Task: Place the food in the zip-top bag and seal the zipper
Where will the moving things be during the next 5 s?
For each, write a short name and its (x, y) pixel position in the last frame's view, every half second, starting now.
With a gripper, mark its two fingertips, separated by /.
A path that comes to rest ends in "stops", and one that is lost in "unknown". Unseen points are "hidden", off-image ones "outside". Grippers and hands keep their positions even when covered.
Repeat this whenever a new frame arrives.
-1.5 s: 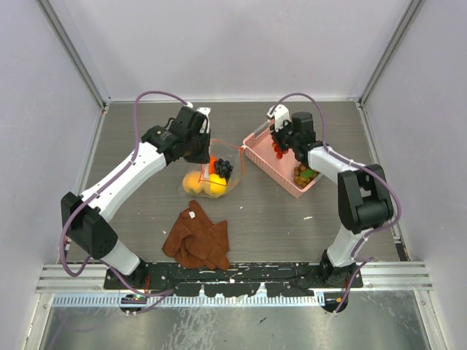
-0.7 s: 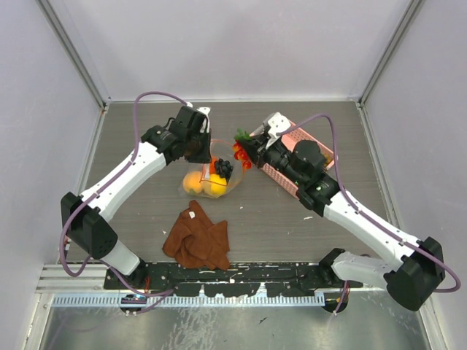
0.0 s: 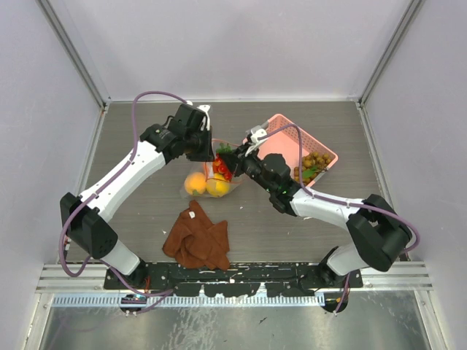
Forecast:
clear zip-top bag: (215, 171) (215, 171) (215, 172) (215, 172) (219, 171) (225, 170) (224, 170) (222, 168) (220, 165) (215, 165) (213, 169)
red cherry tomato bunch: (223, 162) (220, 165) (217, 168) (217, 170) (221, 169) (226, 168) (223, 168) (222, 166) (219, 162) (213, 161) (211, 164)
orange fruit: (196, 184) (195, 184) (194, 184) (194, 184) (205, 189) (215, 193) (216, 193) (214, 192) (211, 190) (205, 188) (202, 191)
yellow lemon: (217, 186) (217, 187) (216, 188) (216, 188) (225, 186) (234, 183) (234, 182) (232, 180) (229, 178) (224, 176) (222, 181)
dark grape bunch: hidden hidden (225, 172) (225, 172) (228, 166) (231, 161) (229, 160) (227, 158) (223, 156) (213, 155) (211, 157)
robot's left gripper: (213, 159)/(214, 159) (213, 159)/(213, 159) (209, 160)/(210, 160) (208, 161)/(209, 161) (207, 157)/(208, 158) (207, 162)/(208, 162) (190, 158)/(204, 159) (191, 147)/(210, 151) (202, 147)/(203, 147) stops
robot's right gripper: (220, 153)/(221, 153) (213, 160)/(223, 156) (224, 157)/(239, 150) (239, 171)/(244, 169) (245, 141)/(246, 141) (242, 147)/(243, 147) (238, 146)/(238, 146) (234, 149)/(234, 149) (238, 142)/(238, 141) (225, 146)/(236, 140) (213, 172)/(226, 161)

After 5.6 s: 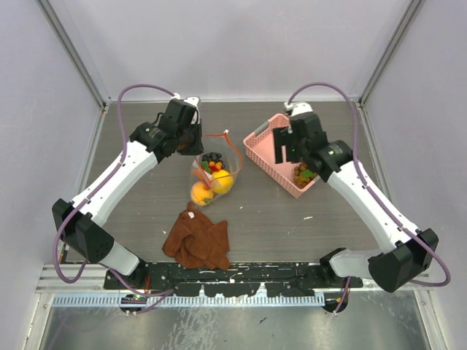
brown longan bunch: (312, 168) (312, 168) (311, 167) (309, 166) (287, 146) (254, 127) (228, 137) (223, 151) (220, 159) (220, 164) (221, 164)
robot's right gripper: (277, 154)/(301, 149) (312, 165)/(332, 169) (311, 171)/(321, 175) (312, 167)/(314, 168) (304, 150)/(306, 150) (265, 137)/(267, 136) (236, 146)/(238, 145) (235, 165)/(237, 164) (231, 174)/(233, 173) (233, 178)/(235, 176) (232, 172)/(235, 171)

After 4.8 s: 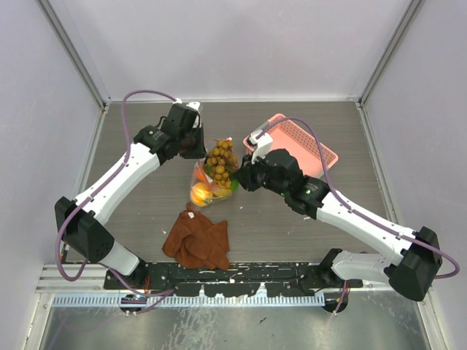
clear zip-top bag: (214, 173) (214, 173) (213, 172) (212, 172) (212, 172) (213, 171) (213, 169) (209, 166) (210, 163) (210, 163) (216, 162)
brown longan bunch: (222, 164) (220, 163) (218, 161) (215, 163) (213, 167) (216, 162) (216, 158) (215, 153) (214, 152) (215, 152) (224, 153)
orange fruit: (201, 195) (201, 195) (201, 195) (201, 195) (201, 195) (202, 194) (203, 193) (199, 190) (196, 184) (195, 183) (201, 184)
yellow lemon: (221, 187) (221, 187) (221, 186) (220, 186) (221, 186) (223, 185) (223, 182) (219, 180) (217, 177) (216, 177) (220, 177)
robot's left gripper: (205, 154)/(206, 154) (199, 155)/(203, 155) (195, 153)/(195, 153) (195, 153)/(195, 153) (196, 155)/(196, 155) (199, 154)/(199, 154) (201, 156)/(202, 156) (201, 156)/(206, 156) (193, 176)/(205, 173) (194, 172)/(200, 170) (213, 176)/(213, 176)
robot's right gripper: (234, 175)/(236, 173) (232, 172)/(234, 170) (232, 172)/(234, 171) (224, 172)/(227, 171) (224, 176)/(227, 174) (228, 166)/(230, 165) (226, 161)/(228, 160) (221, 157)/(223, 157) (218, 157)/(221, 156) (219, 157)/(222, 157) (227, 158)/(230, 157)

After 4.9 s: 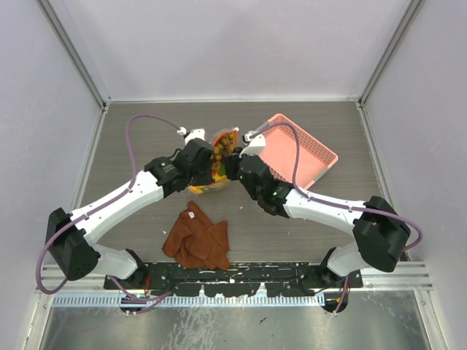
clear zip-top bag: (215, 162) (229, 167) (228, 170) (226, 172) (225, 175) (223, 177) stops
brown longan bunch: (223, 153) (234, 153) (235, 158) (236, 162) (236, 167) (237, 171) (237, 173) (236, 172) stops
orange fruit: (198, 183) (219, 193) (215, 192) (211, 191) (207, 190) (203, 189) stops
yellow lemon: (218, 176) (238, 184) (235, 186) (232, 188) (229, 190) (225, 192) stops
robot's left gripper: (210, 177)/(211, 177) (225, 175)/(226, 175) (225, 180)/(226, 180) (219, 180)/(220, 180) (218, 180)/(219, 180) (219, 178)/(220, 179) (221, 175)/(222, 175) (223, 176)/(223, 176) stops
robot's right gripper: (226, 158)/(228, 158) (235, 158)/(238, 158) (227, 174)/(234, 173) (225, 177)/(239, 172) (261, 162)/(279, 157) (250, 175)/(259, 168) (253, 176)/(262, 170) (254, 193)/(260, 188) (241, 190)/(246, 184) (241, 177)/(249, 170) (240, 171)/(245, 167)

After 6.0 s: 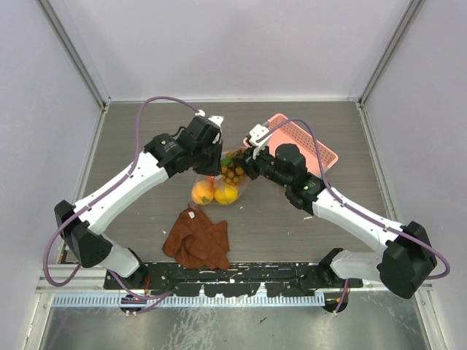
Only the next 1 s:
robot's right gripper: (235, 158)/(236, 157) (239, 155)/(246, 149) (234, 163)/(240, 152)

